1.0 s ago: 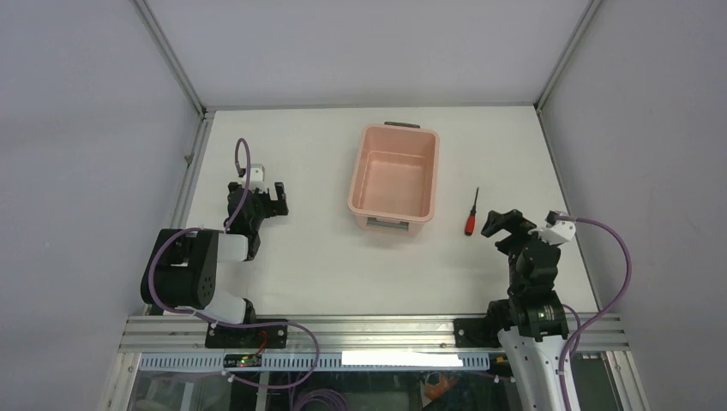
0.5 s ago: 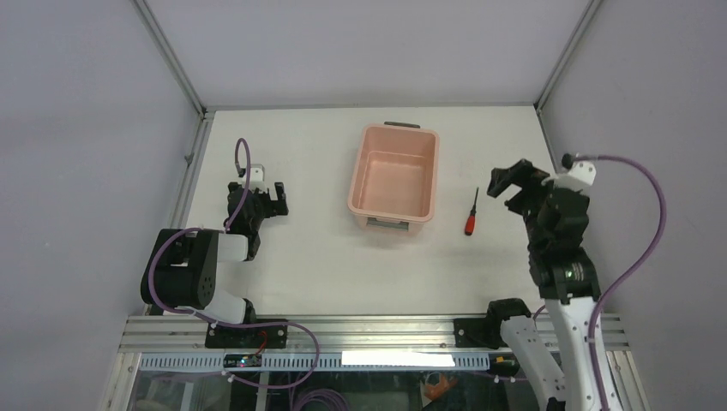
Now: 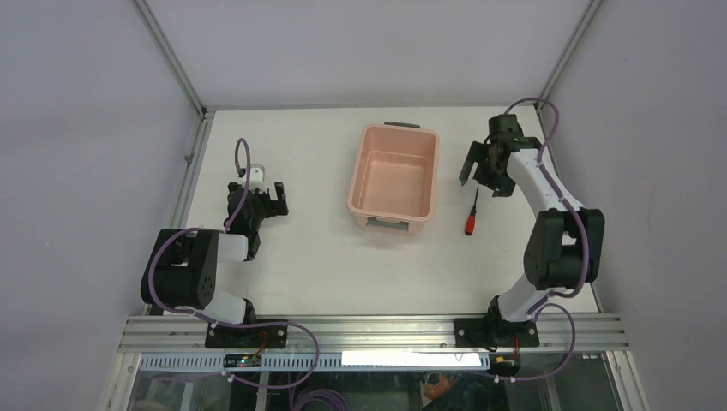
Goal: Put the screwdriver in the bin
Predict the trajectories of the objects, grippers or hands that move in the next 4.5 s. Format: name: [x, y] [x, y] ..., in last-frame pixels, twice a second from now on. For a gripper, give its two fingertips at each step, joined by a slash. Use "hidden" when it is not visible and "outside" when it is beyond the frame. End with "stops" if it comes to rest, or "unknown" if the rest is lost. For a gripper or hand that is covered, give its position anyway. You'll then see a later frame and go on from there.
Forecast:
red-handled screwdriver: [471, 213] [471, 213] [461, 189] [440, 168] [390, 184] hidden [396, 201] stops
robot's right gripper: [465, 183]/[493, 193] [466, 217]/[476, 220] [477, 197]/[479, 197] [437, 169]/[440, 170] [388, 185]/[390, 185] [394, 210]/[402, 210] [384, 191]/[408, 189] [399, 158]/[435, 153] [455, 198]/[488, 204] [455, 214]/[485, 222]

